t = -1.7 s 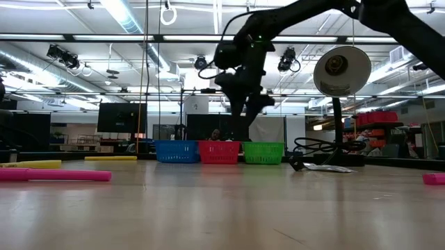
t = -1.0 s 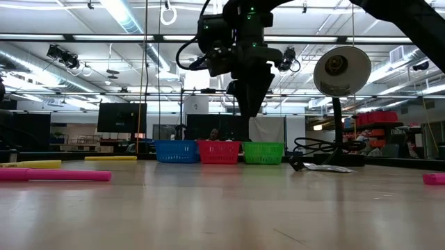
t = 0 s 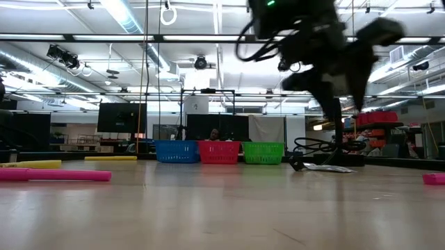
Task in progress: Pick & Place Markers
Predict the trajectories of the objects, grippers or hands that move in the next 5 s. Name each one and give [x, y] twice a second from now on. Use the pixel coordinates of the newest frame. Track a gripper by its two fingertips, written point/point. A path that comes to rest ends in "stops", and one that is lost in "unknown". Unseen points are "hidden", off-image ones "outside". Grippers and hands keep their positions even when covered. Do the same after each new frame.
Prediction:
pink marker: [437, 179] [437, 179] [437, 179] [437, 179] [437, 179] [437, 179] [440, 180] [426, 163] [362, 118] [337, 112] [245, 140]
robot's right gripper: [357, 112]/[333, 120] outside/[412, 121] outside/[442, 128] outside outside outside outside outside [388, 122]/[388, 122] [351, 113]/[352, 113] [310, 103]/[310, 103]

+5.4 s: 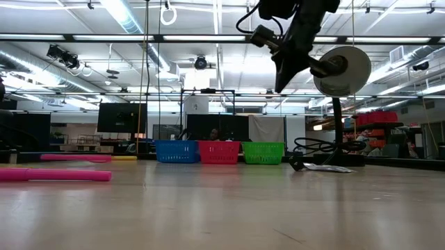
pink marker: [76, 158] [58, 160] stops
robot's right gripper: [278, 91]/[278, 91] [275, 82]/[275, 82] [294, 87]/[296, 90] [340, 109]/[340, 109] [319, 98]/[319, 98] [321, 93]/[321, 93] [333, 89]/[333, 89] [339, 72]/[339, 72] stops

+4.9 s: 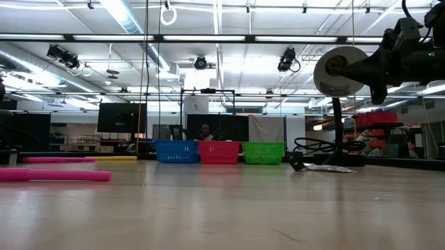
pink marker: [53, 175] [53, 175] [53, 175] [53, 175] [53, 175] [52, 175] [46, 176] [41, 177] [33, 176] stops
robot's left gripper: outside outside [178, 14]/outside [152, 55]/[176, 27] [56, 71]/[104, 58] outside/[5, 88] outside outside [7, 161]/[49, 174] outside/[28, 166] outside/[9, 144]

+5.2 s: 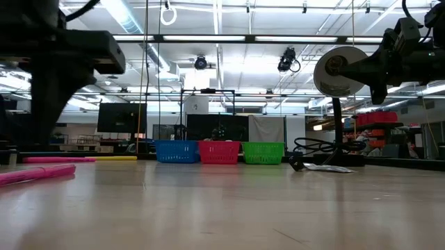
pink marker: [35, 174] [35, 174] [35, 174] [47, 167] [59, 160] [74, 146] [95, 104] [87, 77] [80, 73] [128, 79] [181, 88]
robot's left gripper: outside/[39, 143] outside/[60, 162] outside/[51, 189] [0, 192]/[39, 191] [25, 191]/[31, 191] [69, 148]/[73, 148] [86, 106]/[90, 105] [82, 76]/[85, 75] [69, 72]/[71, 71] [119, 77]/[122, 77] [182, 88]/[184, 88]

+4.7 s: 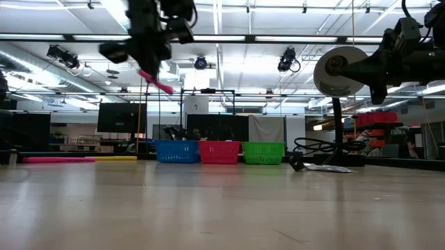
pink marker: [155, 82] [198, 92] [208, 99] [209, 112] [212, 130] [213, 143] hidden hidden hidden hidden hidden
robot's left gripper: [149, 81]/[151, 81] [196, 92]/[198, 91] [211, 100]/[213, 99] [206, 113]/[207, 112] [210, 132]/[212, 132] [209, 141]/[212, 140] [208, 141]/[218, 139] [211, 131]/[222, 129] [206, 114]/[225, 108] [190, 89]/[207, 83] [184, 67]/[190, 55]

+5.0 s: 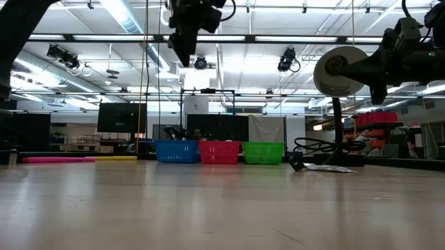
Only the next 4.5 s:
yellow marker: hidden hidden hidden hidden hidden hidden hidden [3, 167] [25, 162] [78, 139]
robot's left gripper: [184, 67]/[190, 55] [144, 69]/[135, 52] [97, 70]/[68, 51] [45, 88]/outside [20, 121]/outside [16, 137]/outside [18, 166]/outside [7, 170]/outside [33, 167]/[25, 168] [103, 139]/[99, 139]

